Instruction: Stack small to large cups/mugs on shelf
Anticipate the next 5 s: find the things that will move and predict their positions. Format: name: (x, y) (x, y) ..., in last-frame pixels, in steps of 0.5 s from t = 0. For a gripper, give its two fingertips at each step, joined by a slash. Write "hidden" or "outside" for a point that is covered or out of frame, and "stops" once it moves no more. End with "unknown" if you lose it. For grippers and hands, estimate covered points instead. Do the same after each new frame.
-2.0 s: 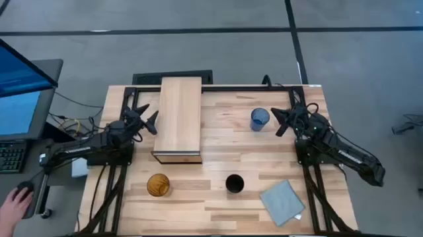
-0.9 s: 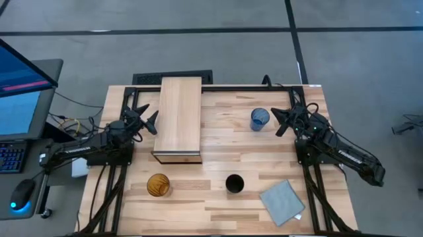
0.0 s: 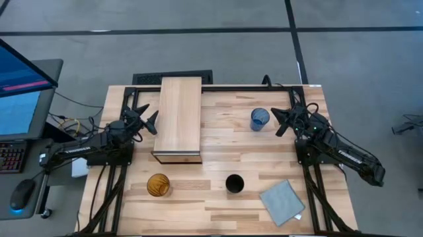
robot's right gripper: (271, 109)/(271, 108) (271, 109)/(271, 108) (271, 109)/(271, 108) (271, 109)/(271, 108) (274, 105)/(274, 104) (278, 100)/(278, 100) (276, 92)/(277, 92) (269, 82)/(270, 81) (269, 84)/(270, 82) (268, 92)/(271, 89) (269, 111)/(272, 108)

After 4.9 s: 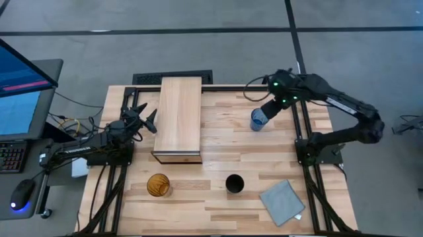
blue translucent cup: (259, 119) (259, 119) (259, 119) (259, 119) (259, 119) (259, 119) (259, 119) (258, 119) (254, 109) (243, 85) (230, 71)
robot's right gripper: (268, 108)/(272, 106) (263, 112)/(266, 110) (262, 112)/(265, 110) (261, 114)/(266, 109) (254, 111)/(259, 105) (262, 112)/(268, 107) (261, 114)/(265, 110) (260, 116)/(261, 115) (255, 104)/(255, 104) (248, 77)/(248, 76) (238, 65)/(238, 65)

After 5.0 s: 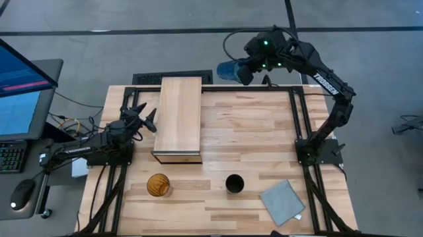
blue translucent cup: (230, 71) (208, 79) (197, 90) (200, 99) (200, 102) (202, 104) (202, 104) (200, 104) (198, 104) (197, 106) (193, 108)
robot's right gripper: (238, 65)/(238, 65) (214, 70)/(214, 70) (201, 82)/(201, 81) (203, 93)/(203, 93) (204, 97)/(204, 97) (202, 99)/(203, 97) (199, 98)/(200, 95) (196, 97)/(197, 93) (194, 96)/(196, 91) (189, 98)/(191, 92) (186, 104)/(188, 98)

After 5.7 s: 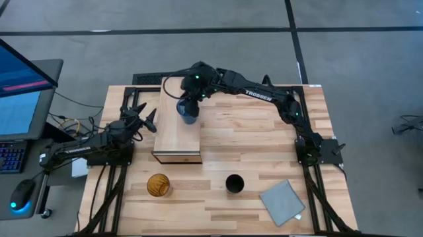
blue translucent cup: (187, 111) (187, 111) (186, 111) (186, 111) (186, 111) (186, 111) (186, 109) (184, 106) (181, 102) (178, 98) (178, 95)
robot's right gripper: (179, 104)/(180, 98) (174, 99)/(175, 93) (179, 98)/(179, 91) (202, 121)/(202, 116) (200, 132)/(199, 127) (194, 129)/(193, 124) (191, 123)/(190, 118) (188, 116)/(188, 110) (186, 110)/(186, 105) (191, 112)/(191, 107) (181, 118)/(180, 112)

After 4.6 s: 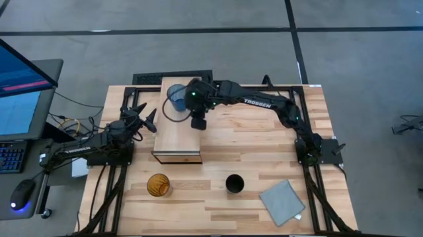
blue translucent cup: (178, 97) (178, 94) (177, 91) stops
robot's right gripper: (189, 116)/(189, 110) (179, 115)/(179, 110) (180, 105)/(180, 99) (183, 95)/(185, 89) (196, 92)/(198, 86) (218, 71)/(221, 65) (254, 76)/(258, 71) (260, 125)/(262, 119) (249, 162)/(250, 155) (242, 174)/(244, 168) (240, 176)/(242, 170)

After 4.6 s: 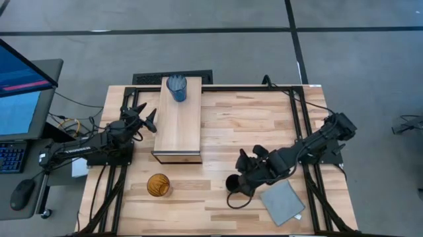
black cup: (235, 184) (235, 184) (235, 184) (235, 185) (235, 186) (235, 187) (235, 187) (233, 179) (229, 150) (217, 107) (204, 99)
robot's right gripper: (242, 174)/(244, 168) (240, 175)/(242, 170) (241, 178)/(243, 173) (238, 183)/(240, 177) (237, 183)/(240, 178) (236, 184)/(239, 178) (236, 182)/(237, 178) (234, 176)/(234, 176) (232, 144)/(232, 144) (224, 99)/(224, 99) (210, 87)/(210, 87)

